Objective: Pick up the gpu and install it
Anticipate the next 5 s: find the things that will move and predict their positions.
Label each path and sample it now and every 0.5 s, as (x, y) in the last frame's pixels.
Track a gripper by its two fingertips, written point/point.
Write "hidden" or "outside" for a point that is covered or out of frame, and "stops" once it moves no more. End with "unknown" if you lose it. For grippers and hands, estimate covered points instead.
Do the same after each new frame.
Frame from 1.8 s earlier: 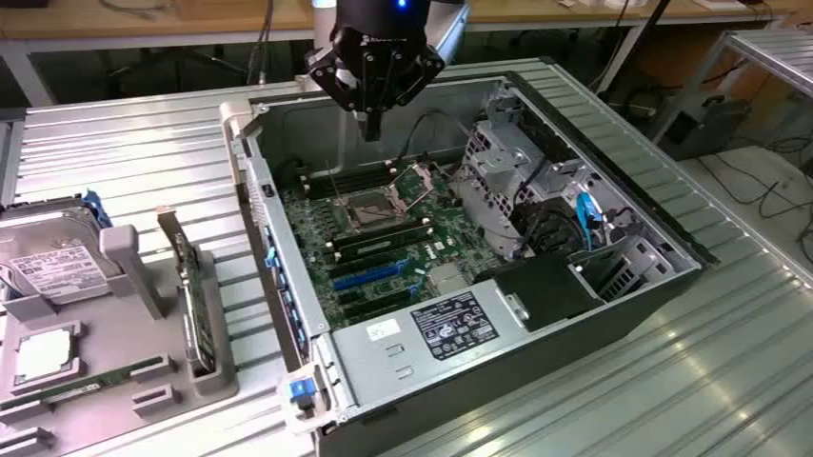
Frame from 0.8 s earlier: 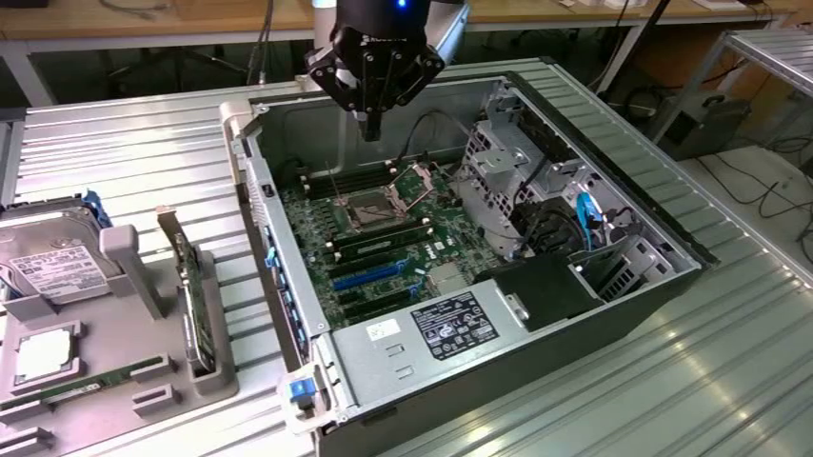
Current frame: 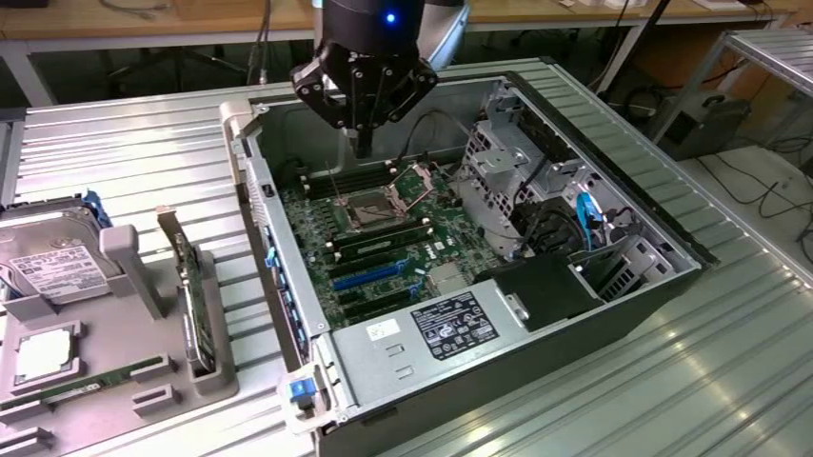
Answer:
gripper: (361, 154)/(360, 154) (343, 164)/(343, 164) (323, 172)/(323, 173) (302, 183)/(301, 183) (276, 193)/(276, 193) (247, 204)/(247, 205) (220, 215)/(219, 215) (184, 230)/(183, 230) (172, 237)/(171, 237) stops

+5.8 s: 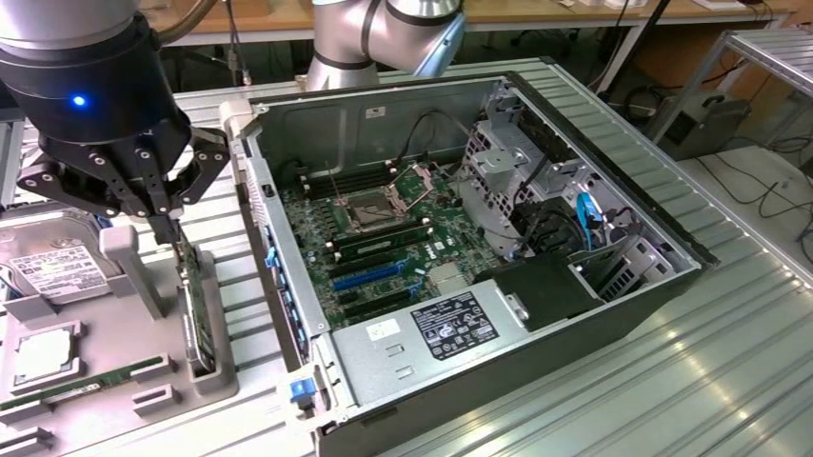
gripper: (172, 236)/(171, 237) (180, 235)/(164, 238) (186, 236)/(143, 244) (185, 245)/(143, 255) (187, 253)/(146, 262) (190, 260)/(149, 267) (189, 266)/(149, 274) (188, 271)/(149, 279) (191, 275)/(152, 283) (193, 281)/(156, 289) (198, 287)/(161, 295)

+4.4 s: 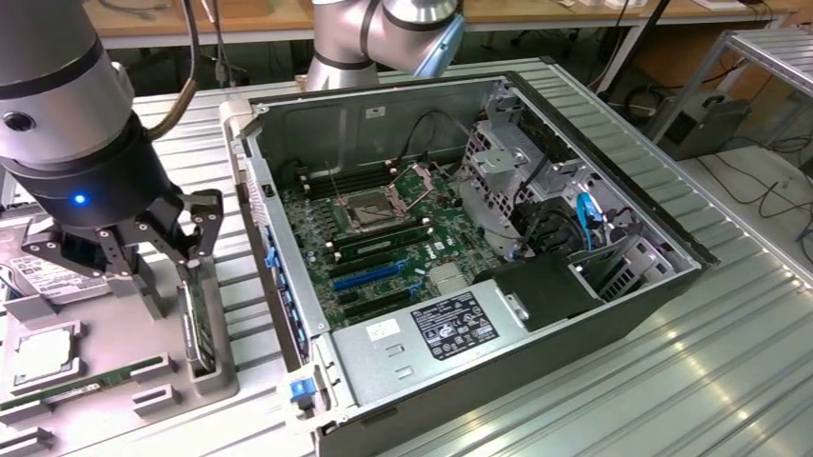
gripper: (193, 280)/(155, 288) (197, 286)/(160, 294) (201, 291)/(165, 299) (204, 296)/(169, 304) (206, 301)/(172, 309) (208, 305)/(174, 313) (206, 303)/(173, 311) (205, 303)/(172, 311) (206, 304)/(174, 312) (206, 305)/(174, 312) (200, 307)/(182, 311)

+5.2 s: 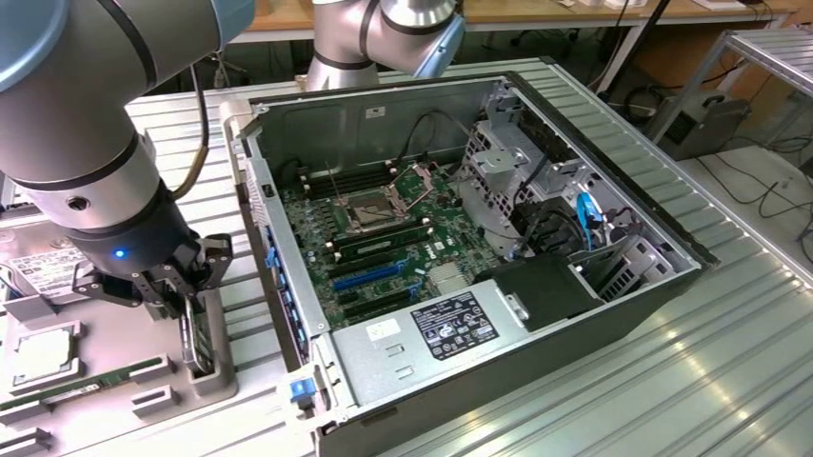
graphics card: (191, 303) (191, 303) (192, 302) (191, 297) (190, 292) (190, 287) (188, 275) (184, 256) (187, 242) (192, 224) (213, 198)
gripper: (199, 307)/(182, 311) (200, 306)/(183, 311) (208, 303)/(192, 308) (206, 299)/(190, 304) (204, 293)/(187, 299) (200, 284)/(183, 289) (194, 269)/(176, 275) (189, 248)/(169, 253) (191, 231)/(170, 236) (200, 211)/(179, 216) (221, 187)/(198, 192)

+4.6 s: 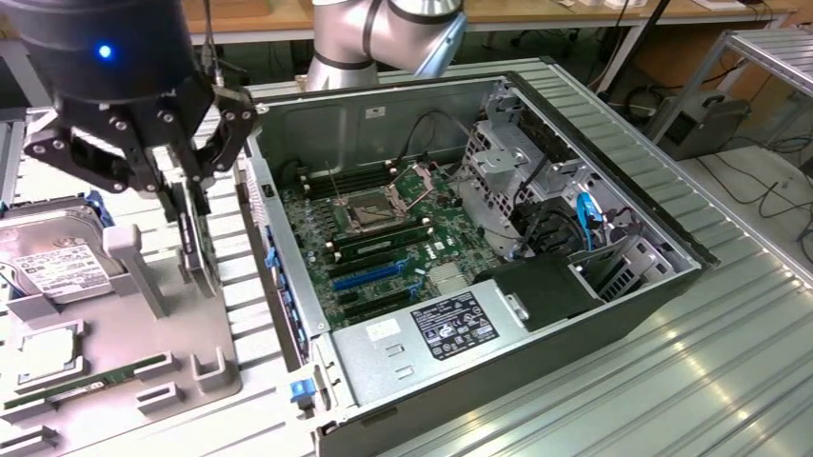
graphics card: (194, 220) (217, 192) (245, 178) (276, 173) (312, 168) (343, 165) (373, 163) (402, 162) (421, 162) (431, 163) (433, 166)
gripper: (203, 207)/(181, 212) (225, 182)/(202, 187) (252, 160)/(229, 164) (281, 152)/(259, 155) (316, 146)/(296, 149) (343, 142)/(323, 146) (374, 141)/(355, 144) (401, 142)/(384, 145) (428, 145)/(412, 148) (436, 148)/(421, 151) (439, 152)/(425, 155)

